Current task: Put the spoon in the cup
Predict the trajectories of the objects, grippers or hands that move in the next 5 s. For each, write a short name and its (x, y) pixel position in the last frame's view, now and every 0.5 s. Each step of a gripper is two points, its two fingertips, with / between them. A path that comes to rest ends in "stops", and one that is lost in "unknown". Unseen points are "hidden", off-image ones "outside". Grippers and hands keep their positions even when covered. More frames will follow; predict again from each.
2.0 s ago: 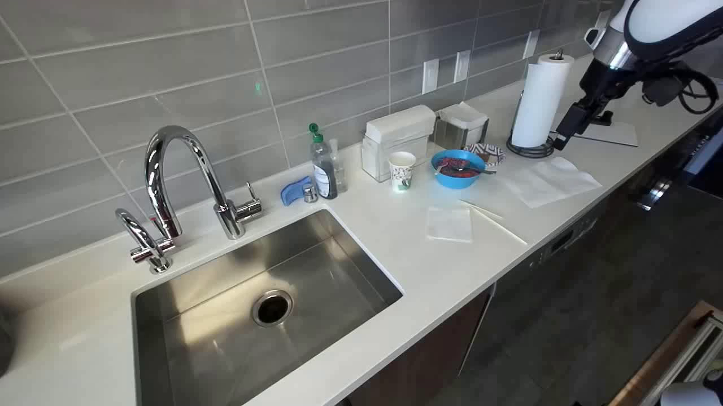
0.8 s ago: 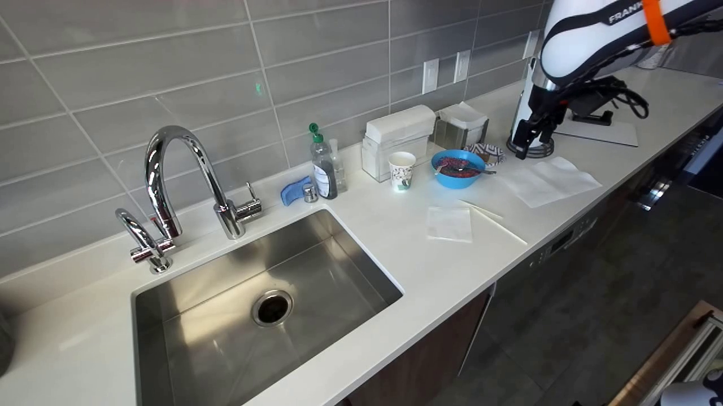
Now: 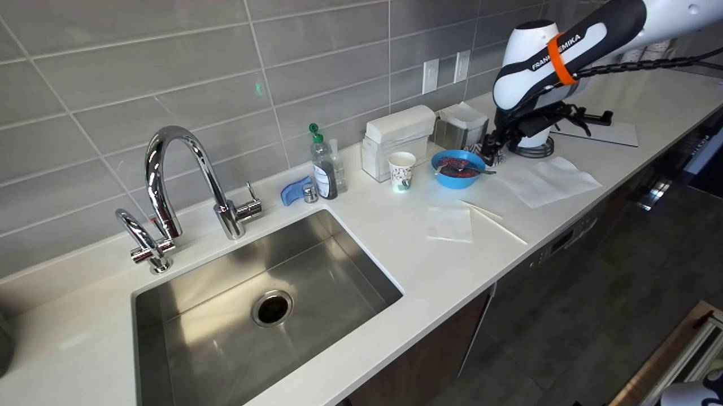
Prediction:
gripper: (511, 151)/(490, 164) (504, 154)/(482, 166) (496, 162)/(476, 173) (489, 165)/(473, 174) (489, 165)/(474, 174) (491, 165)/(477, 173) (493, 167)/(482, 173) (492, 170)/(482, 176) (489, 175)/(484, 177) (490, 173)/(485, 176) (489, 166)/(485, 169)

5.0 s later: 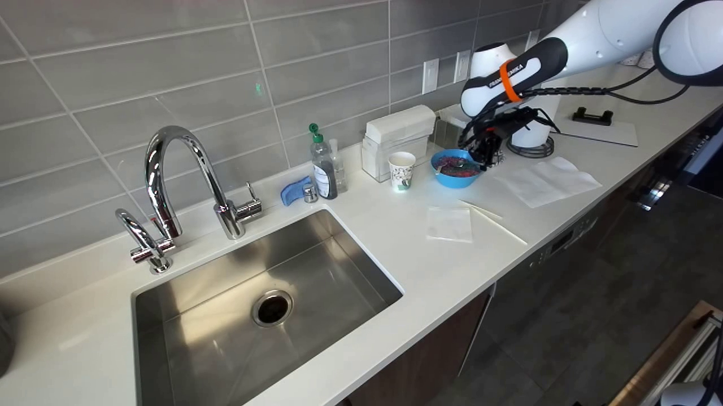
metal spoon: (465, 169) (465, 165) (468, 160) (472, 154) (477, 150) (481, 149) (485, 149) (490, 144) (477, 134) (452, 132) (437, 131)
gripper: (489, 166)/(485, 169) (486, 157)/(482, 161) (486, 149)/(483, 153) (496, 145)/(494, 149) (500, 138)/(499, 143) (502, 133)/(501, 139) (503, 136)/(503, 141) (513, 136)/(512, 139) (500, 126)/(499, 129) (473, 123)/(472, 127) (457, 120)/(457, 125)

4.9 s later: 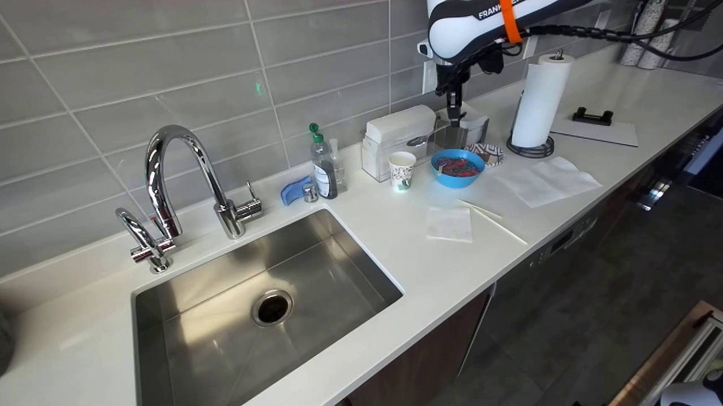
metal spoon: (437, 131) (435, 134) (434, 139) (429, 142) (424, 142) (418, 144) (415, 149) (412, 155) (409, 162) (409, 165) (414, 162)
gripper: (457, 120)/(457, 125) (455, 122)/(455, 127) (451, 124)/(453, 129) (449, 123)/(450, 127) (441, 122)/(442, 126) (434, 126)/(435, 130) (429, 132)/(430, 137) (425, 140)/(427, 145) (422, 146)/(425, 150) (423, 146)/(425, 151) (430, 140)/(433, 145)

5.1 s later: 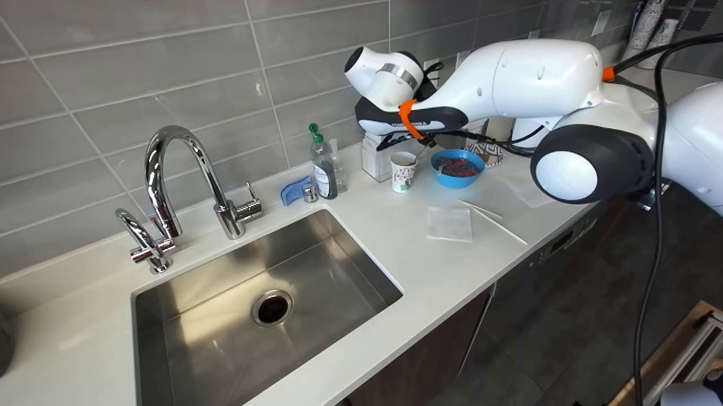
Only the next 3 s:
gripper: (432, 139)/(434, 143) (431, 142)/(433, 146) (429, 144)/(432, 148) (427, 142)/(432, 148) (422, 137)/(433, 152) (422, 131)/(428, 147) (421, 99)/(414, 119)

